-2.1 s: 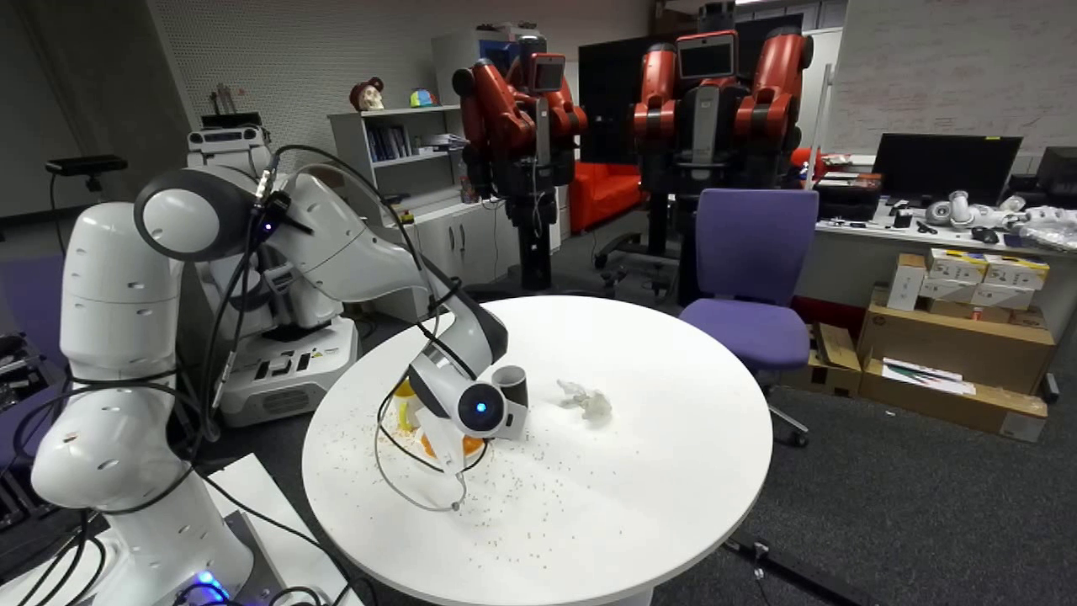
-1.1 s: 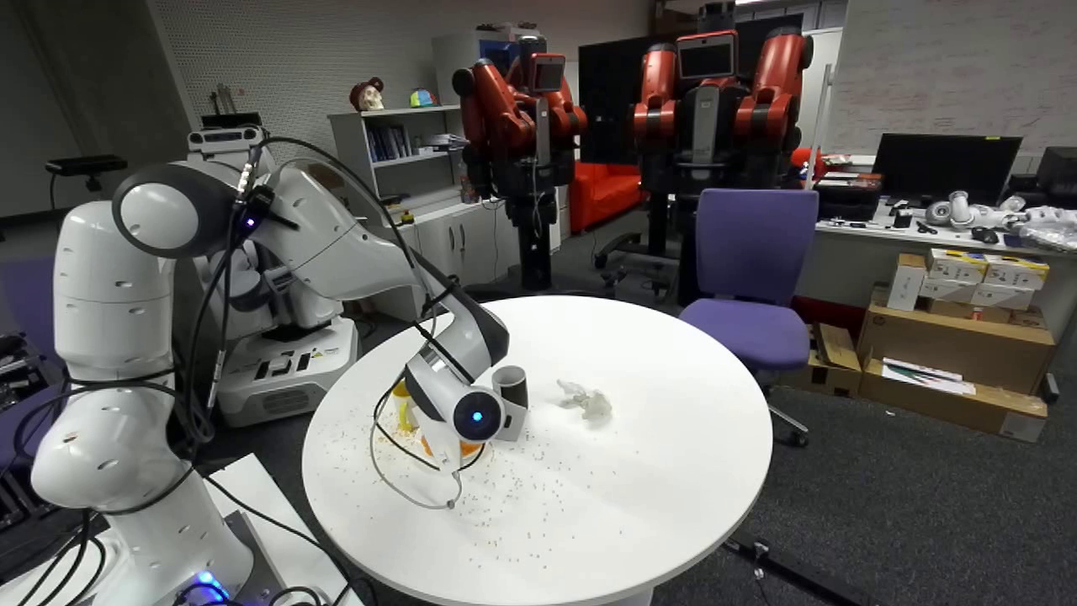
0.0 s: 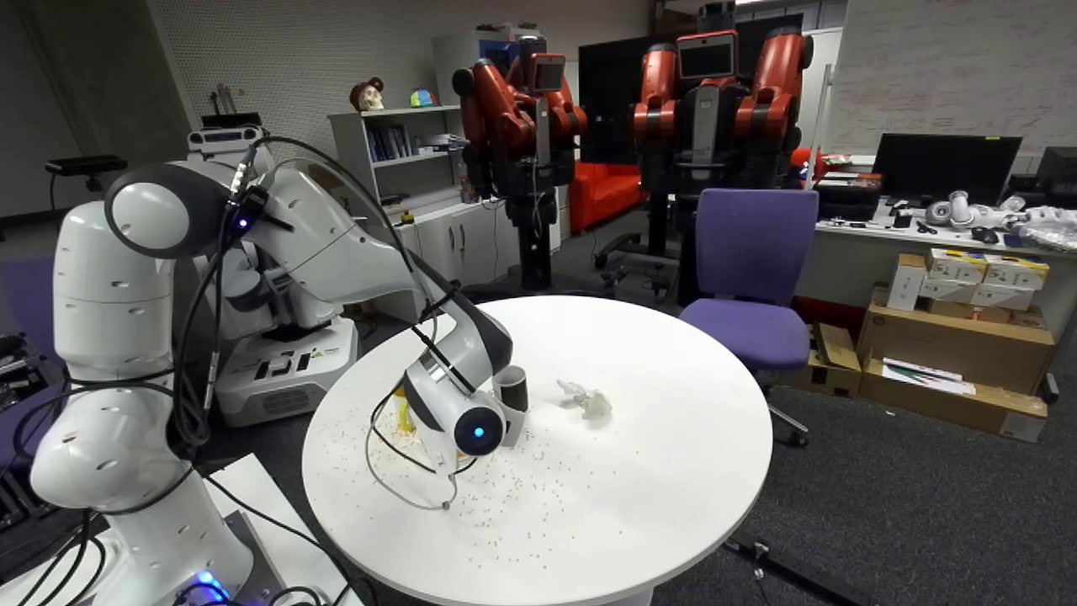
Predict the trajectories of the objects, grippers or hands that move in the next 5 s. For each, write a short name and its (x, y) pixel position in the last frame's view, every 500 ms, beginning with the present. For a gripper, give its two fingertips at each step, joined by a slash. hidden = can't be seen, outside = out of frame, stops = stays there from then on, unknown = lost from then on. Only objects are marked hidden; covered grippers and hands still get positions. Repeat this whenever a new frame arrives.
gripper: (469, 406)/(469, 405) (473, 396)/(472, 396) (478, 385)/(477, 384) (480, 374)/(480, 373) (472, 365)/(471, 365) (452, 354)/(452, 354) (434, 350)/(433, 350) (430, 356)/(430, 355) (426, 365)/(426, 364) (427, 373)/(427, 373) (430, 380)/(430, 379)

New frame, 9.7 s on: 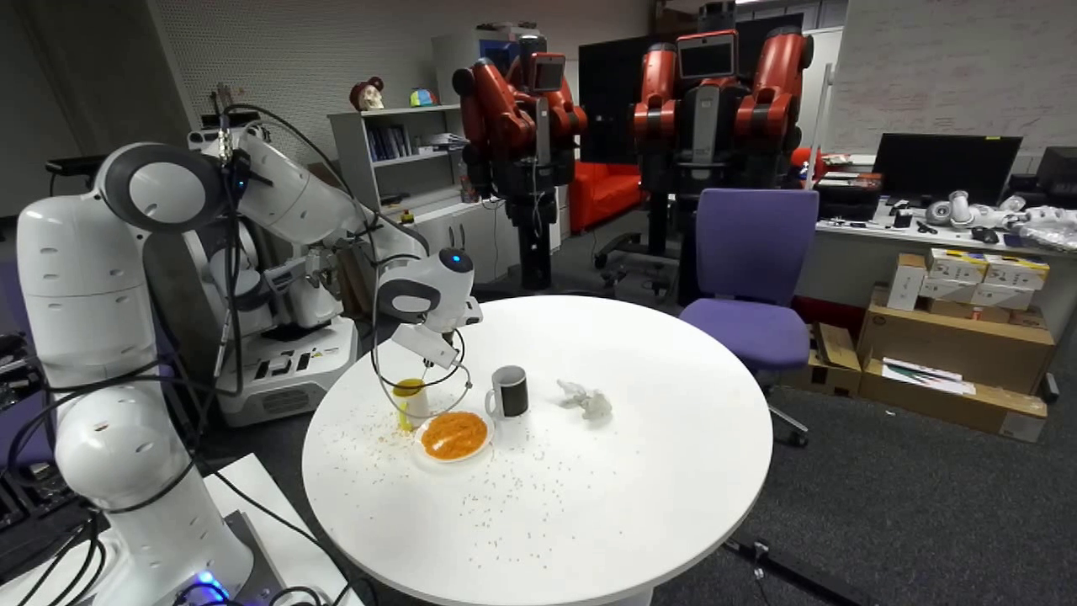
gripper: (430, 367)/(429, 366) (430, 352)/(430, 352) (445, 340)/(444, 340) (465, 388)/(464, 388) (469, 416)/(468, 415) (462, 412)/(462, 411) (455, 422)/(455, 422) (444, 433)/(444, 432) stops

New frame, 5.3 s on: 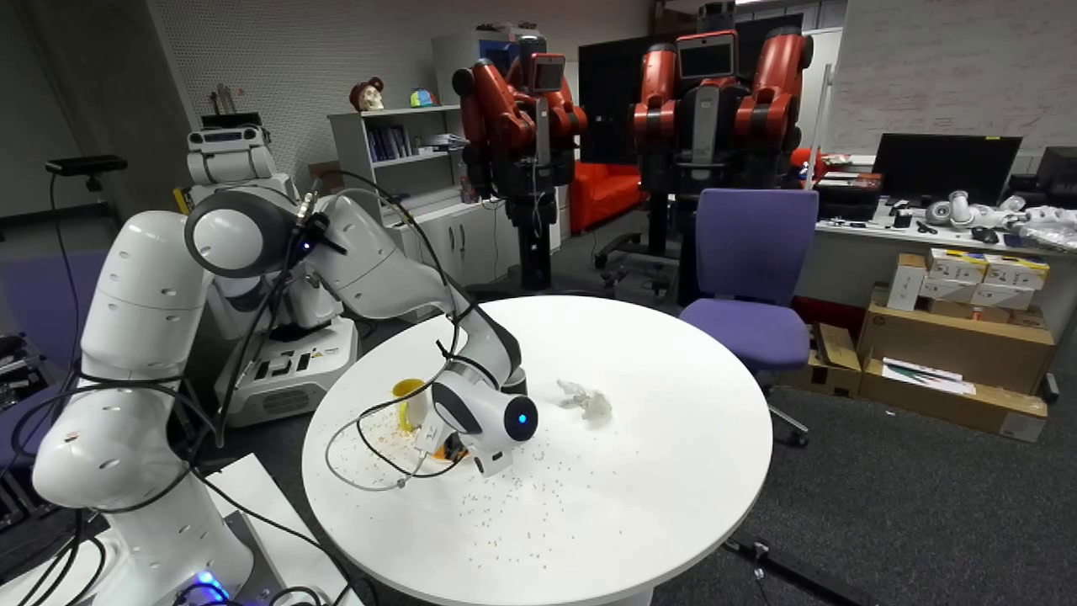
gripper: (445, 437)/(446, 437) (444, 441)/(444, 440) (451, 445)/(451, 444) (454, 441)/(454, 440) (453, 440)/(453, 439) (456, 439)/(457, 438) (458, 438)/(458, 437) (461, 436)/(461, 435) (467, 433)/(467, 432) stops

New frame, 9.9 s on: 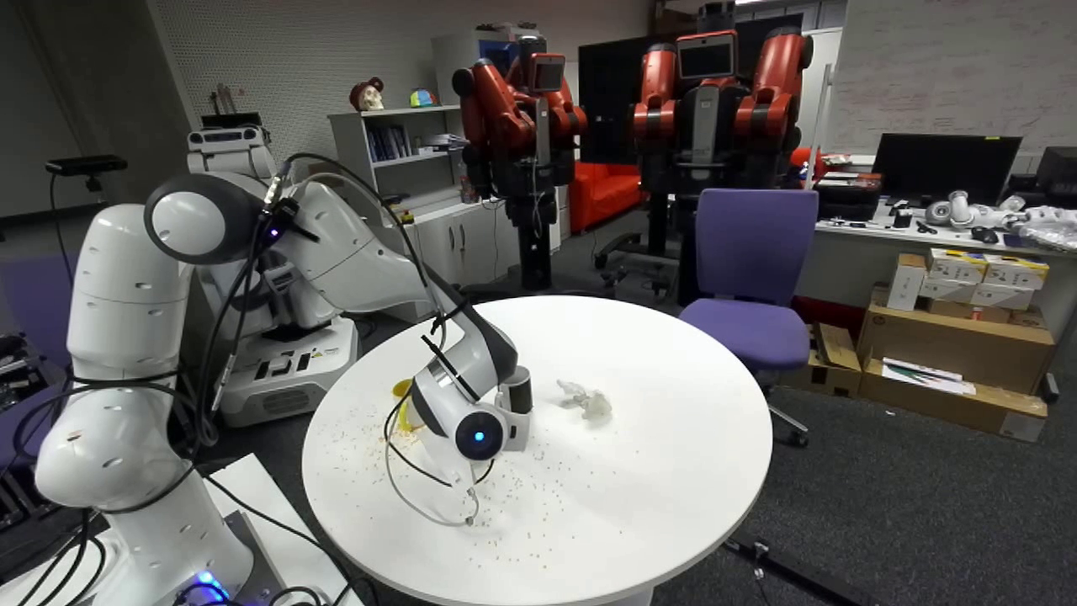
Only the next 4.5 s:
gripper: (480, 423)/(479, 422) (477, 416)/(476, 415) (479, 408)/(479, 408) (483, 402)/(483, 401) (487, 392)/(487, 391) (493, 383)/(493, 382) (503, 373)/(503, 372) (511, 365)/(511, 365) (520, 362)/(520, 362) (527, 362)/(526, 361)

